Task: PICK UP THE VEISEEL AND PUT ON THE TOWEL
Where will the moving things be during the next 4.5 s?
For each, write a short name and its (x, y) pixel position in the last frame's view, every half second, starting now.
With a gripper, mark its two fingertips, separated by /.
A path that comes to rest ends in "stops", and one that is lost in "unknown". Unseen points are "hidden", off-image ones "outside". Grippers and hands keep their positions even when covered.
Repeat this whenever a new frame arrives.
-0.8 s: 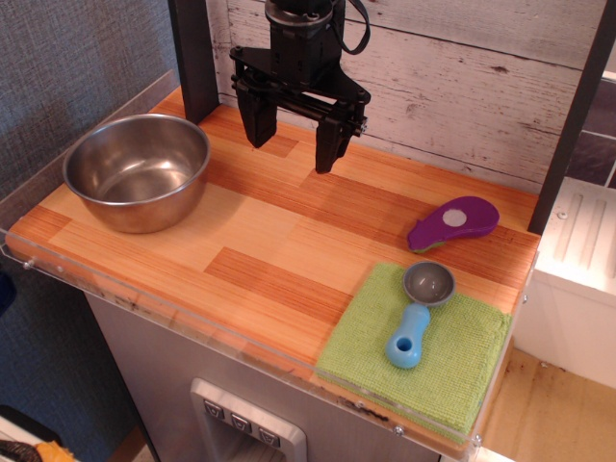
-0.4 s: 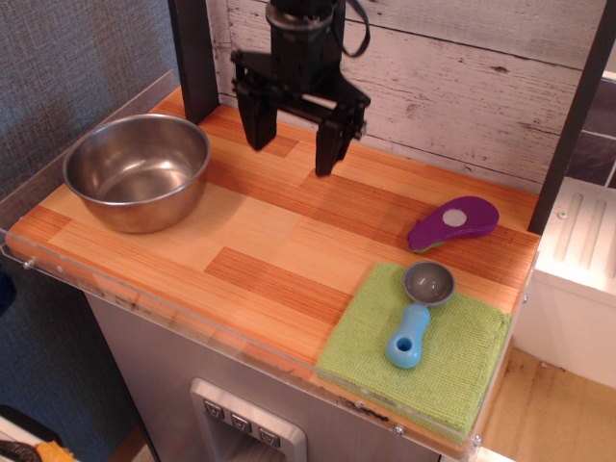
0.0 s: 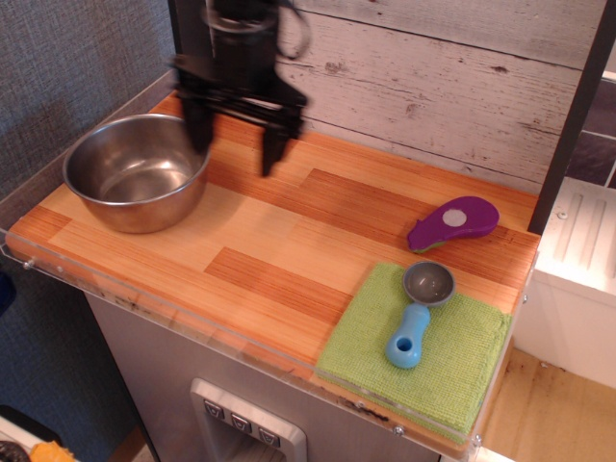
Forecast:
stainless steel bowl: (138, 172) (138, 172) (138, 172) (145, 167) (208, 162) (271, 157) (299, 158) (315, 161) stops
black robot gripper: (201, 152)/(267, 175) (157, 179)/(222, 199) (135, 199)/(198, 219) (172, 194)/(201, 207) (243, 179)/(265, 189) (314, 164)/(328, 171) (347, 170)/(360, 176) (368, 178)/(384, 185) (354, 138)/(402, 148) (259, 104)/(328, 121)

